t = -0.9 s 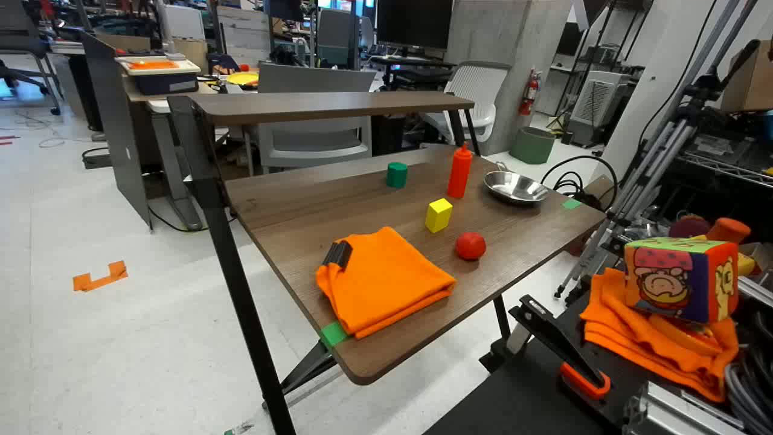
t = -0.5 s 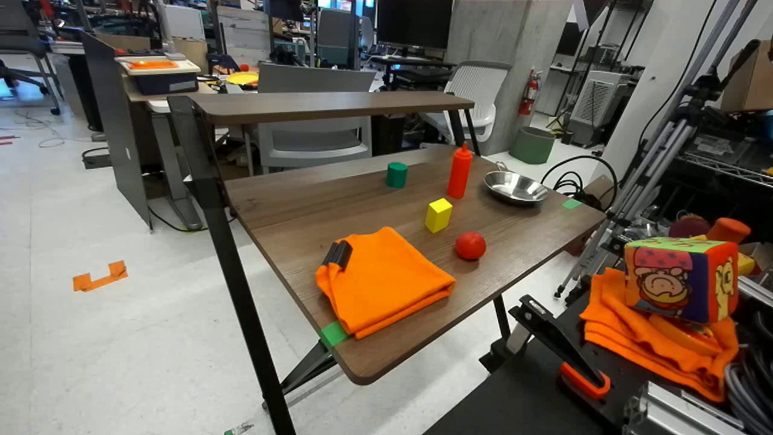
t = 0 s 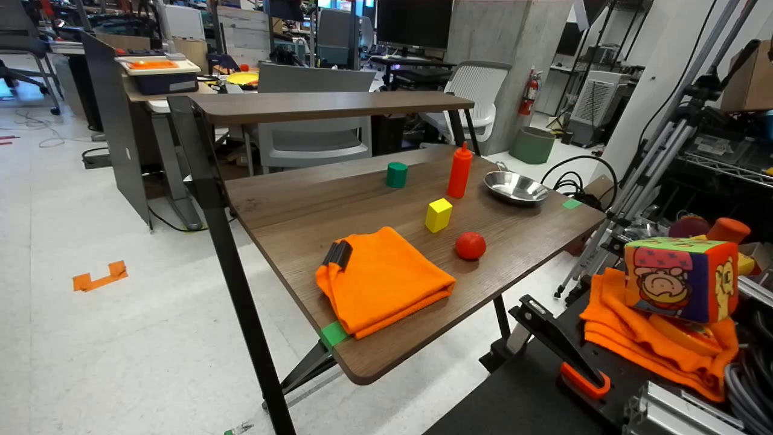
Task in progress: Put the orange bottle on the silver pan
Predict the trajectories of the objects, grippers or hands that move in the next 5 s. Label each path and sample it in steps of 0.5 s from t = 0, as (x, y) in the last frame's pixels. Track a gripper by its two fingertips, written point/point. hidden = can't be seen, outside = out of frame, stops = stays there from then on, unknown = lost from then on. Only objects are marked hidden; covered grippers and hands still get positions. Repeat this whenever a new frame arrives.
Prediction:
orange squeeze bottle: (460, 173) (460, 173) (460, 173) (460, 173) (460, 173) (460, 173) (460, 173) (460, 173) (460, 173) (475, 149) (512, 128)
gripper: outside outside (684, 9)/outside (590, 24)/(564, 11) (538, 70)/(509, 67) (516, 114)/(487, 121) (492, 140)/(463, 149) (483, 153)/(454, 164) (474, 166)/(456, 174) (481, 152)/(468, 156) (525, 126)/(510, 127)

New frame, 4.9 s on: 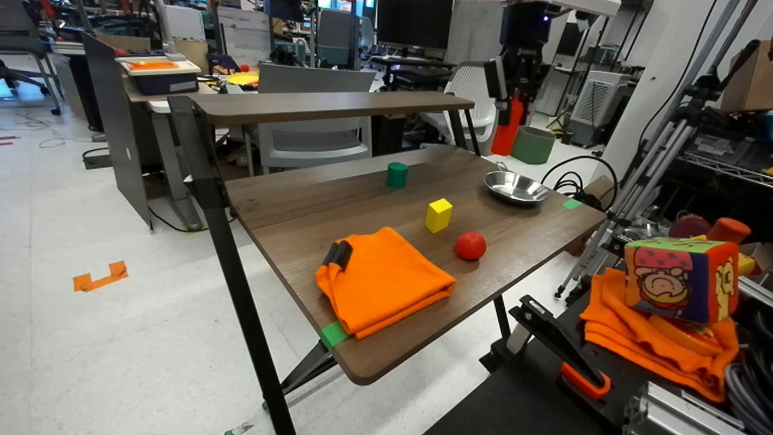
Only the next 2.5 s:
orange squeeze bottle: (507, 126) (539, 144) (537, 160) (526, 170) (523, 171) (520, 173)
gripper: (518, 125)/(504, 126) (552, 145)/(536, 143) (548, 162)/(533, 160) (537, 171)/(522, 169) (536, 178)/(510, 176) (553, 139)/(514, 133)

